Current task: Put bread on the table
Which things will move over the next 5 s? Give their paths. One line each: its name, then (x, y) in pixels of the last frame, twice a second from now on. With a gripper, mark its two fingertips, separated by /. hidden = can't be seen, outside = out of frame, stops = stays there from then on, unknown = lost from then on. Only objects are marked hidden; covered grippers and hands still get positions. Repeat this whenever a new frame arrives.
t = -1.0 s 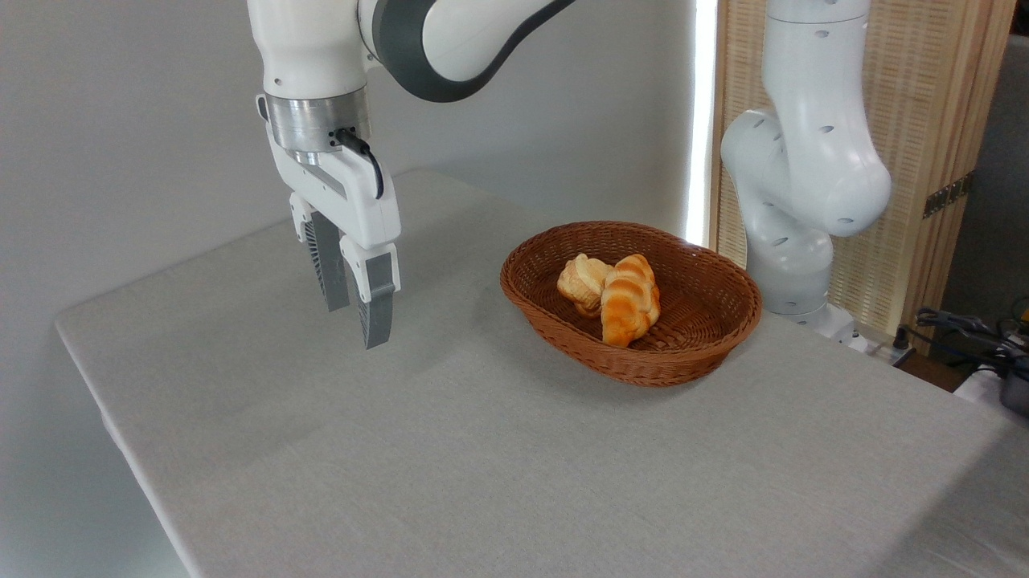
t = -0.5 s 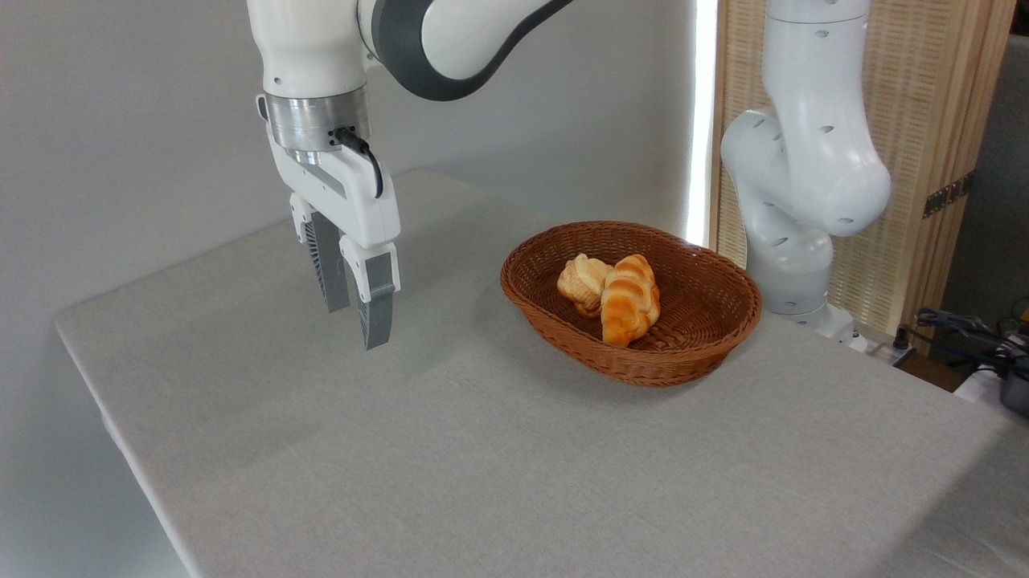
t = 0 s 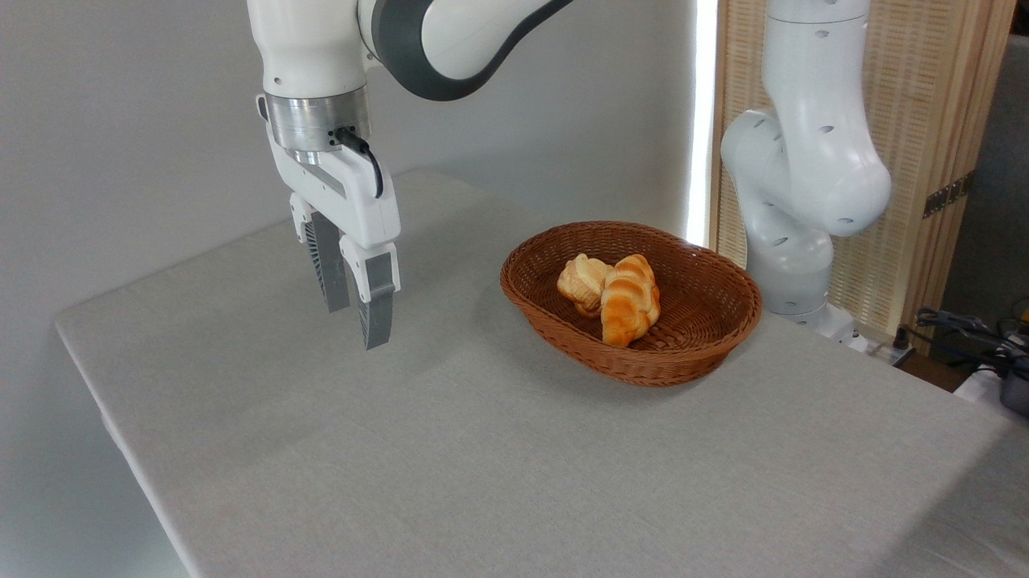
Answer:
robot gripper: (376, 344)/(338, 307) (377, 344)/(338, 307) (378, 345)/(338, 308) (378, 346)/(338, 309) (379, 346)/(339, 309) (386, 345)/(345, 308) (401, 339)/(361, 304) (460, 311)/(421, 277) (519, 293)/(488, 261) (557, 292)/(540, 261) (588, 291)/(582, 262)

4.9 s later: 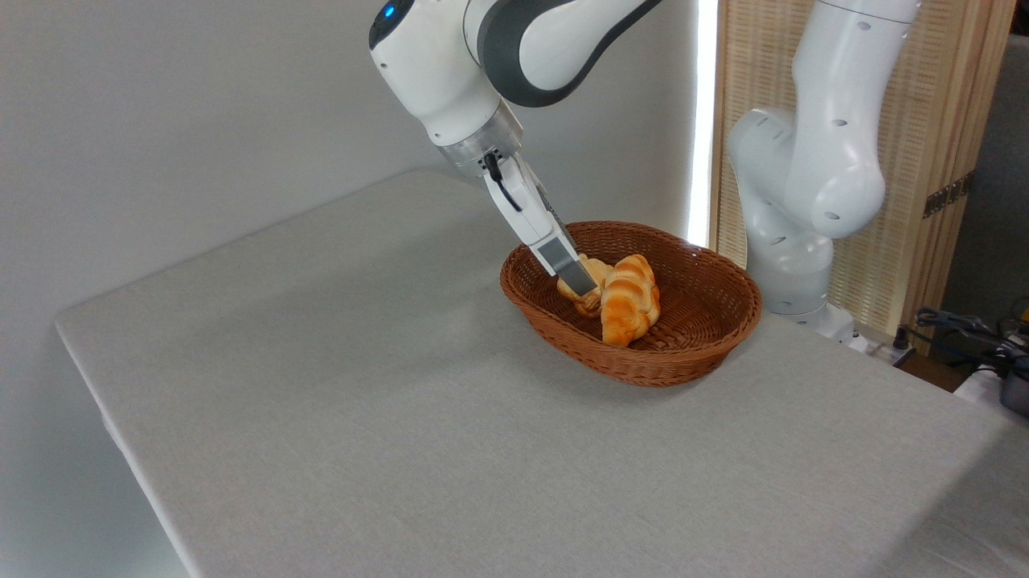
small pale puff bread: (587, 284) (587, 284) (587, 284) (578, 279) (556, 267) (528, 265) (472, 305) (417, 345) (371, 379) (360, 385) (352, 390)
robot gripper: (588, 291)/(582, 262) (588, 294)/(583, 265) (588, 297)/(583, 268) (579, 291)/(575, 264) (555, 273)/(552, 248) (527, 265)/(522, 243) (483, 300)/(466, 275) (439, 334)/(409, 308) (402, 358)/(361, 330) (395, 340)/(352, 311) (398, 326)/(356, 295)

